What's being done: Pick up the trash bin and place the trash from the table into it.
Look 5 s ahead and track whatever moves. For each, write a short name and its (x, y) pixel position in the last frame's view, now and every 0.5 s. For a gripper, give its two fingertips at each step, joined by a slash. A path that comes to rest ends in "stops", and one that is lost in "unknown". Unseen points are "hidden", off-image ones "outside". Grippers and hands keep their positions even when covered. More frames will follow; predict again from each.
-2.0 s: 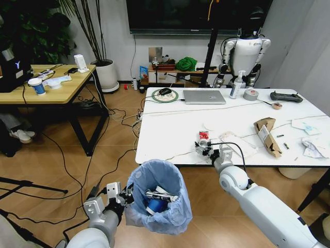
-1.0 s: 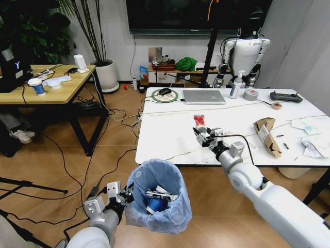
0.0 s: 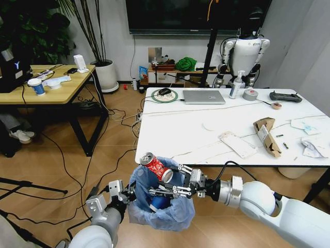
red soda can: (157, 167) (150, 202) (148, 204) (145, 205) (144, 205) (144, 205) (144, 204) (147, 205) (153, 206) (152, 205) (150, 204)
white round cup lid: (210, 126) (210, 126) (210, 126) (210, 126) (210, 126) (210, 126) (210, 125) (207, 124) (198, 126) (180, 154) (162, 183)
robot's left gripper: (134, 183)/(134, 183) (134, 184)/(134, 184) (133, 185)/(133, 185) (129, 186)/(129, 186) (127, 186)/(127, 186) (127, 186)/(127, 186) (127, 186)/(128, 186) (131, 187)/(131, 187) (138, 186)/(138, 186) (135, 184)/(135, 184) (133, 183)/(133, 183)
robot's right gripper: (164, 170)/(160, 182) (174, 150)/(165, 170) (197, 120)/(183, 130) (203, 112)/(190, 119) (210, 118)/(198, 124) (208, 125)/(200, 129) (207, 127)/(205, 128) (204, 123)/(204, 123) (192, 128)/(192, 128) (163, 169)/(163, 169) (156, 177)/(156, 183)

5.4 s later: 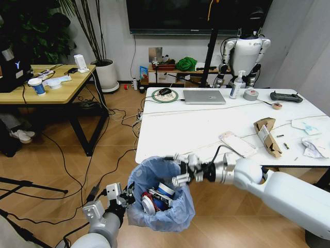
white rectangular plastic tray: (238, 144) (238, 144) (238, 144) (238, 144) (238, 144) (236, 144) (229, 145) (221, 145) (212, 145) (204, 146) (196, 146)
brown paper package with label: (267, 136) (267, 136) (267, 136) (267, 136) (267, 136) (265, 136) (258, 137) (251, 137) (243, 137) (235, 137) (226, 137)
robot's right gripper: (159, 164)/(158, 180) (223, 99)/(210, 108) (257, 126)/(242, 131) (265, 149)/(249, 153) (261, 151)/(246, 155) (262, 150)/(248, 154) stops

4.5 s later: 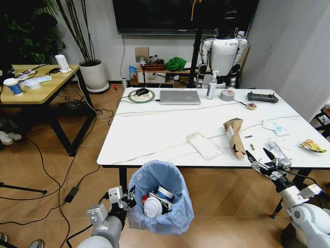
trash bin with blue liner: (161, 197) (162, 199) (162, 201) (160, 204) (152, 204) (151, 204) (151, 204) stops
red soda can: (148, 206) (149, 207) (149, 209) (147, 211) (140, 212) (138, 212) (138, 212) stops
white round cup lid: (153, 208) (153, 209) (154, 211) (151, 214) (144, 214) (142, 214) (142, 214) stops
white rectangular plastic tray: (204, 146) (196, 146) (187, 146) (184, 146) stops
brown paper package with label: (235, 137) (226, 137) (218, 137) (215, 137) stops
robot's left gripper: (134, 188)/(134, 188) (134, 189)/(134, 189) (135, 190)/(135, 190) (133, 192)/(133, 192) (125, 192)/(125, 192) stops
robot's right gripper: (263, 149)/(249, 152) (263, 149)/(249, 152) (264, 149)/(249, 152) (264, 144)/(248, 147) (242, 139)/(225, 140) (212, 149)/(200, 149) (200, 153)/(188, 147) (199, 155)/(187, 147) (191, 158)/(179, 150) (189, 155)/(177, 147) (186, 152)/(174, 144)

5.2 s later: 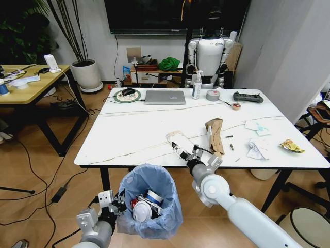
white rectangular plastic tray: (182, 145) (181, 144) (181, 143) (180, 142) (178, 136) (179, 133) (180, 131) (181, 134) (179, 131) (178, 130) (176, 130)
robot's right gripper: (185, 152)/(174, 143) (186, 152)/(174, 144) (184, 149)/(173, 141) (182, 148)/(177, 144) (178, 146)/(178, 146) (180, 143)/(180, 143) (179, 139)/(179, 139) (180, 142)/(180, 142) (179, 140)/(179, 140) (178, 140)/(178, 140) (176, 140)/(176, 140)

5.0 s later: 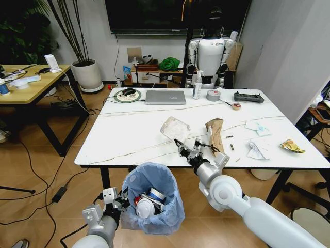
trash bin with blue liner: (153, 199) (153, 198) (152, 196) (152, 195) (151, 192) (150, 190) (150, 189) (150, 189) (150, 189) stops
red soda can: (141, 207) (141, 206) (140, 205) (140, 204) (140, 200) (140, 199) (140, 198) (140, 198) hidden hidden hidden
white round cup lid: (145, 209) (145, 208) (144, 206) (144, 205) (144, 201) (144, 200) (144, 199) (144, 199) hidden hidden hidden
white rectangular plastic tray: (176, 130) (171, 131) (164, 136) (157, 143) (155, 152) (156, 160) (156, 167) (155, 173) (153, 182) (152, 187) (152, 187)
robot's left gripper: (127, 189)/(127, 189) (126, 188)/(126, 188) (125, 187)/(125, 187) (125, 186)/(125, 186) (124, 183)/(124, 183) stops
robot's right gripper: (176, 140)/(176, 140) (173, 141)/(173, 141) (168, 151)/(168, 151) (163, 159)/(163, 159) (162, 169)/(162, 169) (164, 178)/(164, 178) (165, 185)/(165, 185) (165, 188)/(165, 188) (166, 190)/(161, 193) (184, 151)/(171, 154) (217, 136)/(201, 136)

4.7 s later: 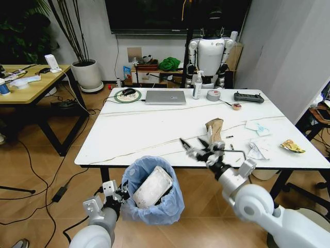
brown paper package with label: (215, 137) (215, 137) (215, 137) (214, 137) (210, 135) (205, 130) (196, 121) (183, 120) (173, 138) (163, 143) (152, 131)
robot's right gripper: (199, 137)/(185, 138) (221, 137)/(205, 137) (220, 146)/(204, 146) (217, 148)/(207, 149) (213, 147)/(211, 147) (212, 143)/(212, 143) (207, 134)/(207, 134) (204, 135)/(204, 135) (200, 146)/(200, 147) (188, 157)/(188, 157) (179, 145)/(178, 146)

